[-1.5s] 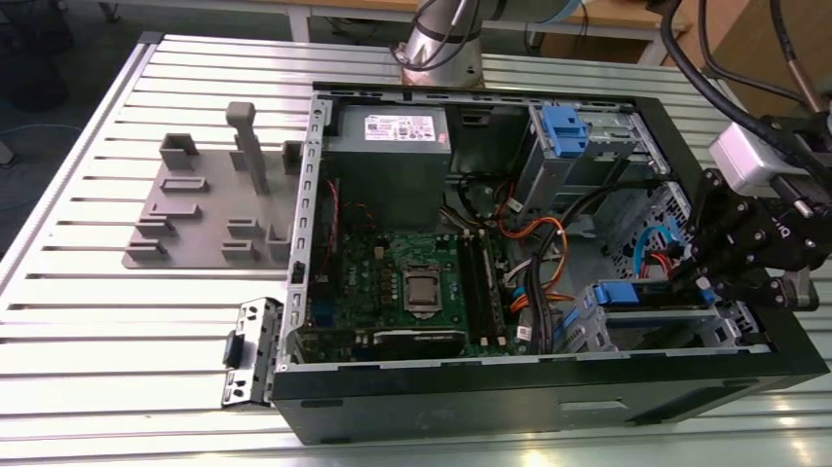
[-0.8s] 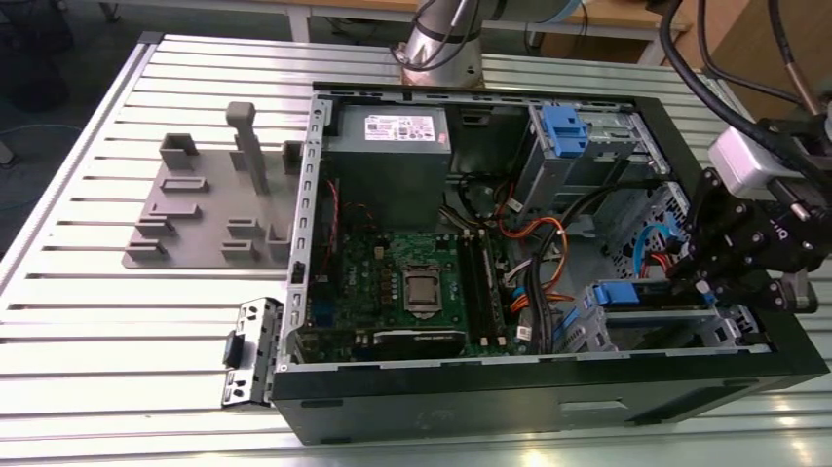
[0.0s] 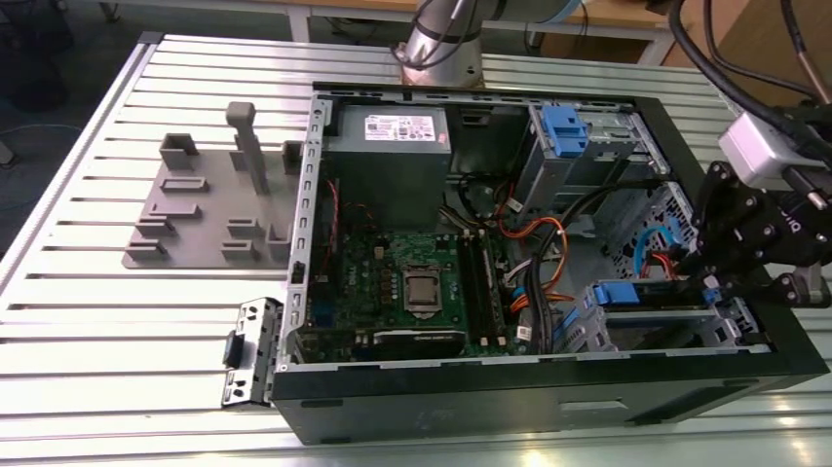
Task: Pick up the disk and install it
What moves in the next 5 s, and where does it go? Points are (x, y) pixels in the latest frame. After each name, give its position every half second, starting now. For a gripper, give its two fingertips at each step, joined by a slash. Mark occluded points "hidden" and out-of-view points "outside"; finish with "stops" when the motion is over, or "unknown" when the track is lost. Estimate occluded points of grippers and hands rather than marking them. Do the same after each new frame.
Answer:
gripper: (681, 272)/(687, 286) (688, 267)/(695, 281) (689, 268)/(694, 277) (697, 273)/(697, 274) (706, 270)/(706, 270) (717, 261)/(717, 261) (718, 260)/(718, 260) (718, 260)/(718, 260) (718, 260)/(718, 260) (716, 255)/(721, 265) (712, 246)/(726, 274)

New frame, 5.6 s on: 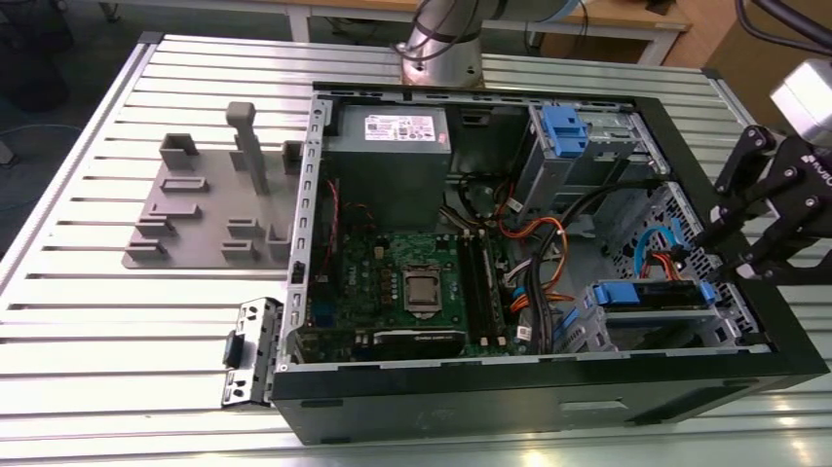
gripper: (699, 244)/(714, 276) (687, 243)/(702, 274) (681, 245)/(694, 276) (674, 250)/(687, 281) (672, 252)/(685, 282) (673, 256)/(682, 279) (676, 264)/(678, 270) (675, 264)/(678, 270) (669, 265)/(672, 271) stops

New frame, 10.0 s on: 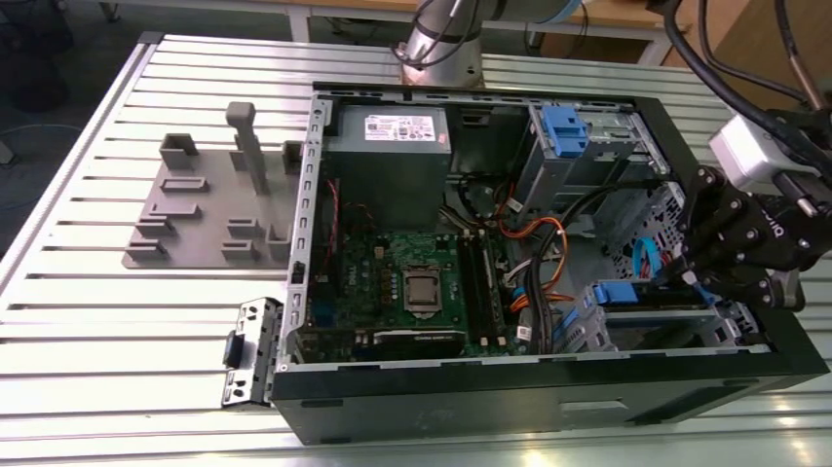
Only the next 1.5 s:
gripper: (665, 280)/(665, 281) (667, 280)/(667, 280) (677, 271)/(678, 271) (684, 266)/(684, 266)

